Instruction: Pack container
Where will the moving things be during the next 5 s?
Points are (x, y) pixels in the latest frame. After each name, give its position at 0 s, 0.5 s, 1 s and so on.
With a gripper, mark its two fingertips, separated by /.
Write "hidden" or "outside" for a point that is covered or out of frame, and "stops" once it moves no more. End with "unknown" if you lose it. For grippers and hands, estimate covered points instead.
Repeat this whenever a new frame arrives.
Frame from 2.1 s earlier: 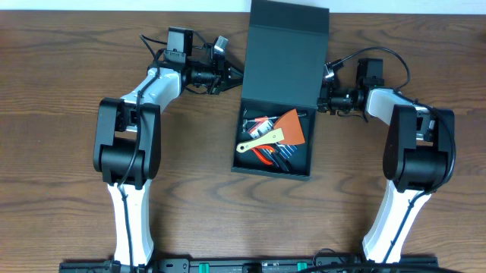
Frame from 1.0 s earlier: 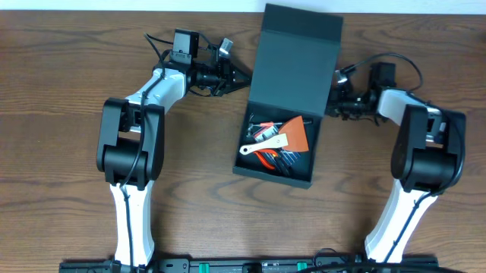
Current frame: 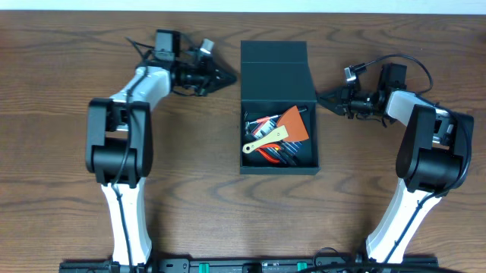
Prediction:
dark box with hinged lid: (278, 108) (278, 108) (278, 108) (278, 108) (276, 106) (276, 106) (277, 101) (278, 92) (279, 86) (281, 89) (283, 99)
robot's left gripper: (233, 79)/(233, 78) (230, 67)/(230, 67) (230, 79)/(230, 78) (231, 80)/(231, 79) (236, 86)/(237, 85) (236, 85)/(237, 84) (244, 77)/(244, 77) (245, 75)/(245, 75) (251, 68)/(251, 68) (259, 66)/(259, 66) (257, 79)/(257, 79)
robot's right gripper: (316, 97)/(317, 98) (318, 85)/(318, 85) (317, 88)/(317, 88) (314, 93)/(314, 93) (310, 83)/(310, 83) (310, 83)/(310, 83) (305, 81)/(305, 81) stops

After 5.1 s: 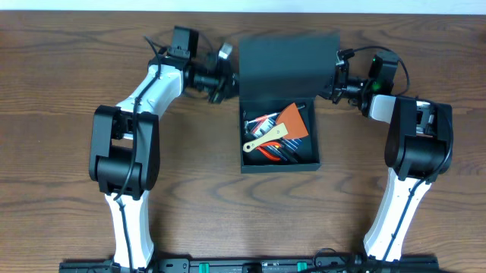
dark box with hinged lid: (283, 100) (280, 135) stops
robot's left gripper: (253, 90)/(253, 90) (226, 97)/(233, 96) (186, 96)/(212, 96) (171, 94)/(200, 94) (155, 76)/(188, 78) (152, 75)/(186, 77) (149, 78)/(184, 80) (148, 92)/(184, 95) (156, 100)/(186, 103) (157, 109)/(186, 112) (157, 108)/(186, 111)
robot's right gripper: (305, 82)/(305, 82) (305, 80)/(305, 80) (318, 52)/(316, 50) (339, 26)/(333, 23) (345, 21)/(337, 36) (334, 57)/(340, 78) (324, 83)/(354, 86) (292, 112)/(328, 101) (284, 121)/(286, 120) (279, 132)/(279, 132) (278, 129)/(278, 129)

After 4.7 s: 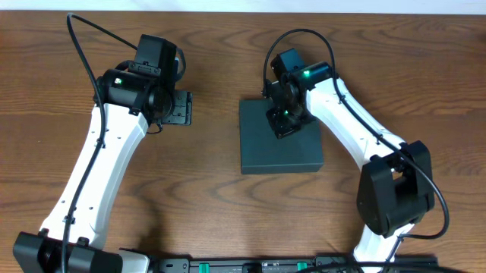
robot's left gripper: (157, 108)/(186, 111) (153, 107)/(191, 110) (125, 91)/(167, 89) (112, 109)/(153, 106) (109, 143)/(154, 142) (102, 153)/(149, 151) stops
robot's right gripper: (279, 132)/(279, 132) (277, 126)/(278, 126) (323, 70)/(358, 69) (361, 84)/(396, 88) (351, 119)/(391, 119) (345, 140)/(388, 139) (346, 142)/(387, 140) (357, 150)/(404, 147) (357, 165)/(407, 161) (351, 146)/(397, 145) (343, 153)/(386, 150)

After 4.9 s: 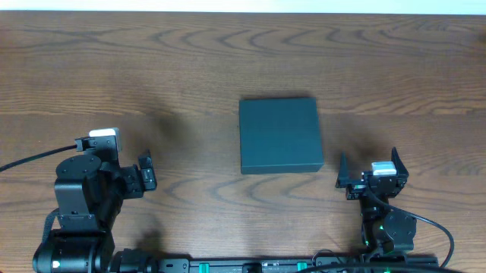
robot's left gripper: (103, 153)/(149, 151) (103, 153)/(149, 151) (103, 153)/(149, 151) (103, 153)/(149, 151) (101, 177)/(149, 176) (105, 156)/(154, 160) (118, 144)/(165, 150) (128, 152)/(170, 155) (132, 153)/(173, 157) (136, 152)/(176, 158) (136, 151)/(177, 158)

